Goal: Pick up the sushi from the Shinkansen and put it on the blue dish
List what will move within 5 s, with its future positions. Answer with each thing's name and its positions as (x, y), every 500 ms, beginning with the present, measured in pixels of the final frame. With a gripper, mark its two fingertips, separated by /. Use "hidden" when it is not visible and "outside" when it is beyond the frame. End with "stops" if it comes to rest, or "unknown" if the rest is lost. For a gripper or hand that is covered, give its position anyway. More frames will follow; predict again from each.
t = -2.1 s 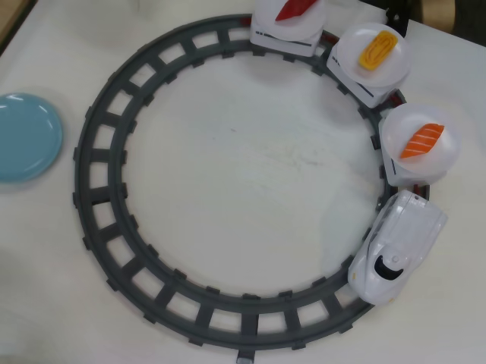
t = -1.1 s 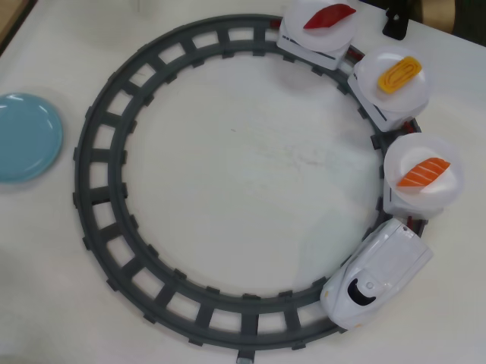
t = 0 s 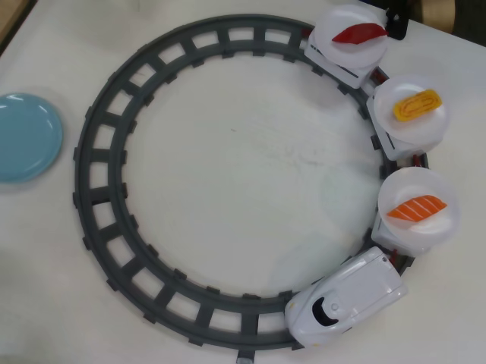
orange salmon sushi: (417, 209) (411, 225) (403, 240) (394, 254) (382, 267) (369, 279) (355, 290) (339, 299) (321, 305) (303, 311) (284, 316)
white toy Shinkansen engine: (345, 297) (330, 306) (313, 312) (295, 316) (276, 319) (256, 320) (237, 320) (219, 318) (201, 312) (183, 306) (165, 298)
yellow egg sushi: (417, 105) (422, 121) (426, 136) (428, 153) (429, 169) (426, 186) (424, 202) (418, 218) (410, 233) (401, 248) (391, 264)
red tuna sushi: (359, 34) (373, 44) (384, 55) (394, 67) (404, 80) (412, 95) (419, 111) (425, 126) (428, 143) (429, 160) (430, 177)
train car with white plate: (417, 211) (411, 226) (405, 240) (395, 254) (384, 267) (371, 279) (358, 290) (343, 299) (326, 306) (308, 312) (290, 317)
train car with white plate: (409, 115) (415, 130) (419, 145) (422, 160) (423, 176) (421, 192) (418, 208) (412, 223) (404, 237) (395, 252) (386, 266)
train car with white plate: (348, 45) (361, 55) (372, 64) (382, 76) (392, 88) (400, 101) (408, 115) (414, 128) (418, 144) (421, 159) (423, 175)
white robot gripper: outside outside outside (17, 258)/(23, 269) (25, 254)/(31, 266) (55, 259)/(58, 271) (97, 272)/(93, 285) (138, 296)/(130, 310) (176, 302)/(166, 320) (214, 302)/(201, 325) (246, 304)/(231, 332)

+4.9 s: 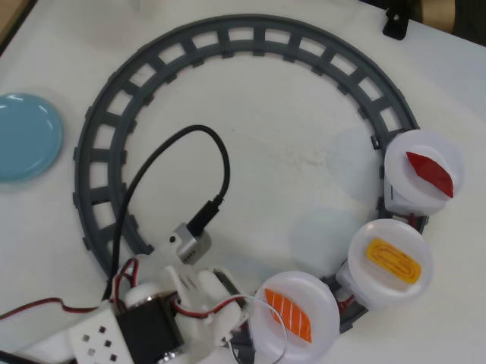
orange salmon sushi: (288, 315) (271, 320) (254, 322) (261, 324) (261, 331) (246, 290) (127, 196) (26, 153) (6, 133) (10, 116) (23, 123)
white toy Shinkansen engine: (169, 300) (151, 290) (137, 278) (133, 273) (129, 268) (123, 258) (116, 245) (109, 231) (103, 215) (98, 198) (95, 181)
yellow egg sushi: (393, 261) (380, 275) (367, 286) (362, 289) (356, 293) (343, 300) (325, 308) (307, 314) (288, 318) (268, 320) (247, 319)
red tuna sushi: (431, 174) (429, 190) (425, 207) (424, 212) (421, 219) (416, 232) (409, 247) (398, 261) (386, 275) (372, 286) (357, 297)
train car with white plate: (294, 317) (274, 319) (256, 320) (249, 319) (241, 319) (227, 317) (208, 312) (190, 306) (174, 298) (158, 289) (143, 279)
train car with white plate: (388, 263) (376, 276) (363, 287) (358, 290) (352, 294) (340, 301) (324, 309) (306, 314) (287, 318) (268, 319) (249, 319)
train car with white plate: (423, 171) (422, 187) (419, 204) (418, 209) (416, 215) (411, 227) (404, 242) (394, 256) (383, 268) (371, 280) (357, 291)
white robot gripper: (243, 303)/(228, 331) (260, 309)/(241, 338) (261, 311)/(243, 340) (259, 311)/(244, 332) (256, 315)/(245, 330) (230, 271)/(224, 285) (96, 187)/(97, 201) outside outside outside (0, 121)/(9, 143)

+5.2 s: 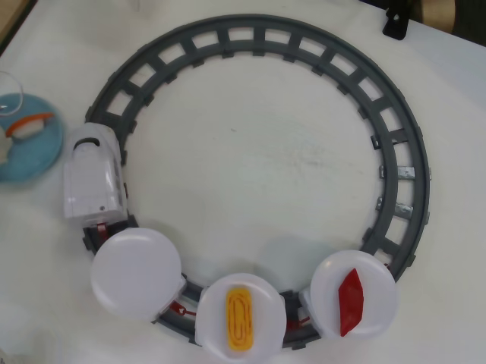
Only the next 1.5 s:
white toy Shinkansen engine: (94, 174) (93, 158) (93, 143) (96, 129)
yellow egg sushi: (239, 319) (219, 315) (200, 309) (181, 302)
red tuna sushi: (351, 302) (333, 310) (313, 318) (292, 322)
train car with white plate: (137, 275) (125, 260) (113, 245) (104, 230)
train car with white plate: (241, 318) (221, 315) (202, 310) (185, 304)
train car with white plate: (352, 295) (335, 304) (317, 311) (299, 316)

